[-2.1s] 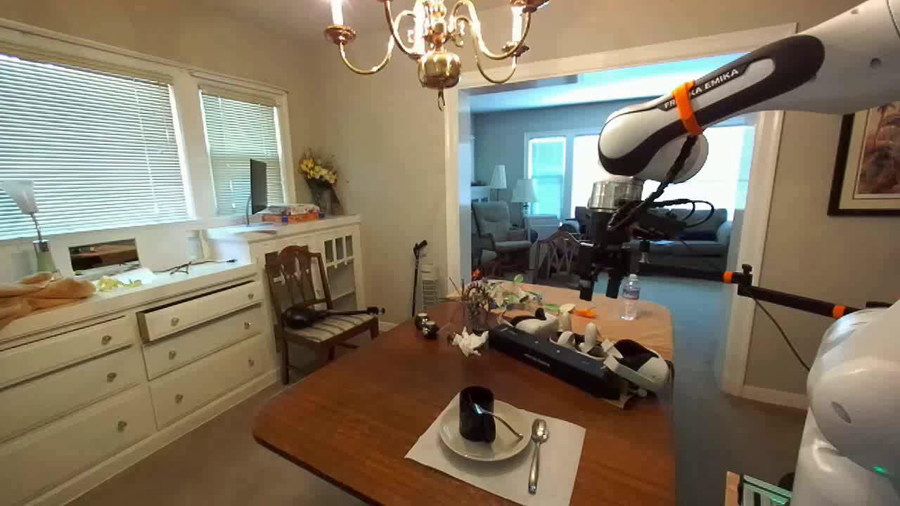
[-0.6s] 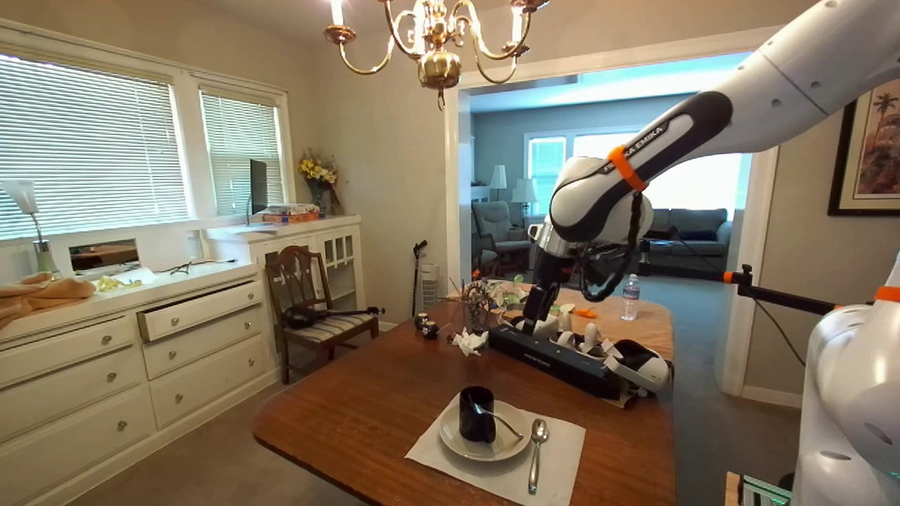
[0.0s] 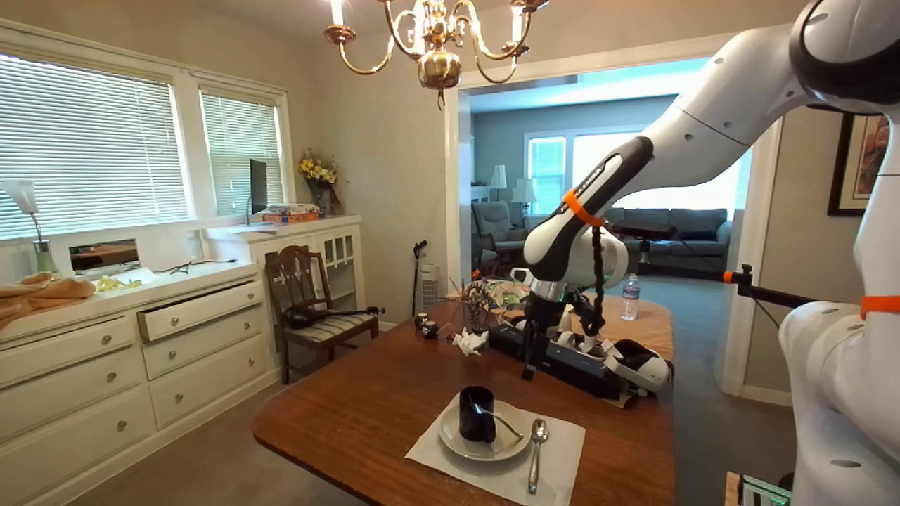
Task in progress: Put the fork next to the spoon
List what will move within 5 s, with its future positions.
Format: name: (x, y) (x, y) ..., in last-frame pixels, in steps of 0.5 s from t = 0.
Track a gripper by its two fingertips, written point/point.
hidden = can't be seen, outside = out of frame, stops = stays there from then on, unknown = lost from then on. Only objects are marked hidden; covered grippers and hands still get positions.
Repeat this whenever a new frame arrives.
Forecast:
gripper: (522, 359)/(526, 379) (527, 360)/(531, 381) (528, 370)/(538, 390) (531, 388)/(544, 410) (529, 389)/(542, 410) (525, 399)/(537, 422) (517, 407)/(528, 429) (513, 418)/(523, 436) (509, 416)/(518, 434) (504, 420)/(513, 437) (501, 422)/(508, 437)

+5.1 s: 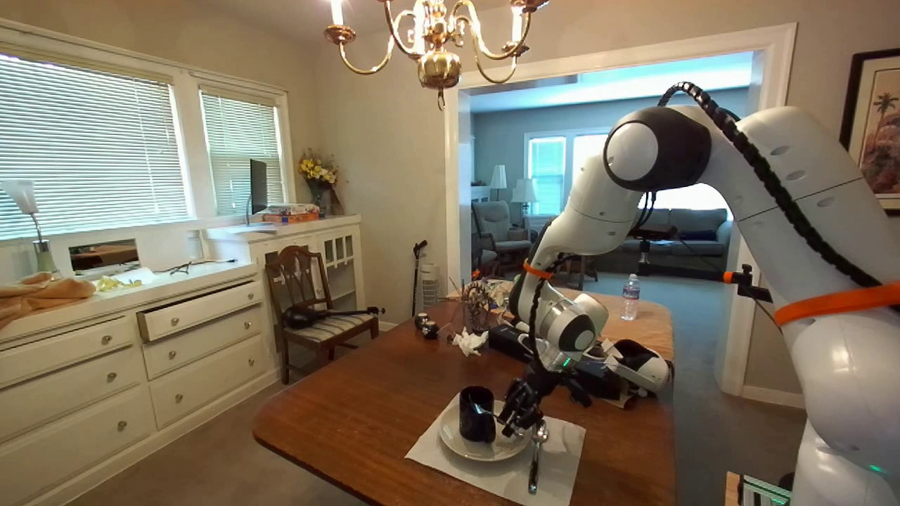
silver fork: (498, 419) (498, 419) (504, 413) (515, 389) (525, 365) (532, 372) (540, 386) (539, 391) (554, 401) (570, 414) (567, 427)
gripper: (500, 424)/(506, 436) (500, 427)/(502, 431) (500, 421)/(502, 425) (521, 397)/(522, 400) (532, 378)/(530, 380) (539, 384)/(534, 385) (547, 409)/(541, 409) (544, 410)/(538, 409) (557, 412)/(551, 411) (575, 433)/(569, 430) (567, 444)/(560, 441)

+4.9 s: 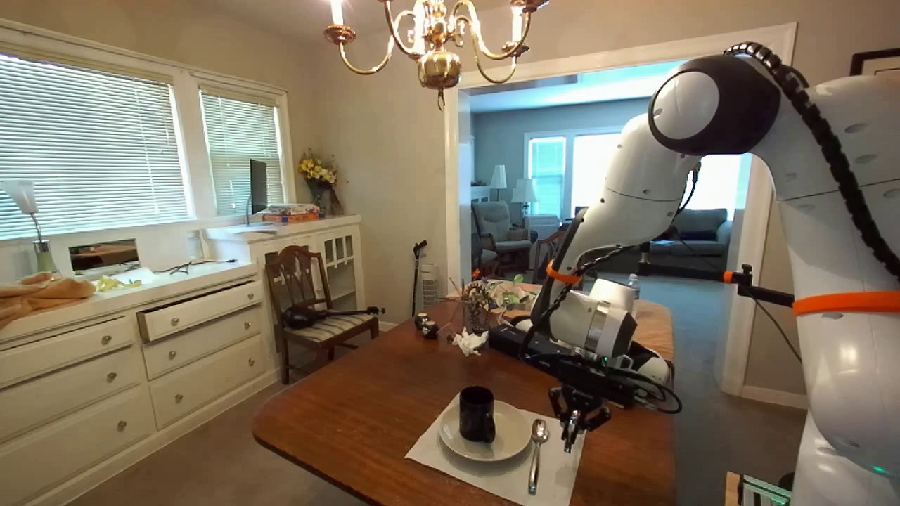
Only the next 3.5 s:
silver fork: (570, 423) (560, 438) (559, 445) stops
gripper: (571, 441)/(565, 438) (560, 453)/(553, 450) (558, 462)/(552, 459) (565, 462)/(545, 453) (591, 444)/(551, 434) (594, 429)/(556, 428) (576, 402)/(546, 411) (573, 394)/(544, 404)

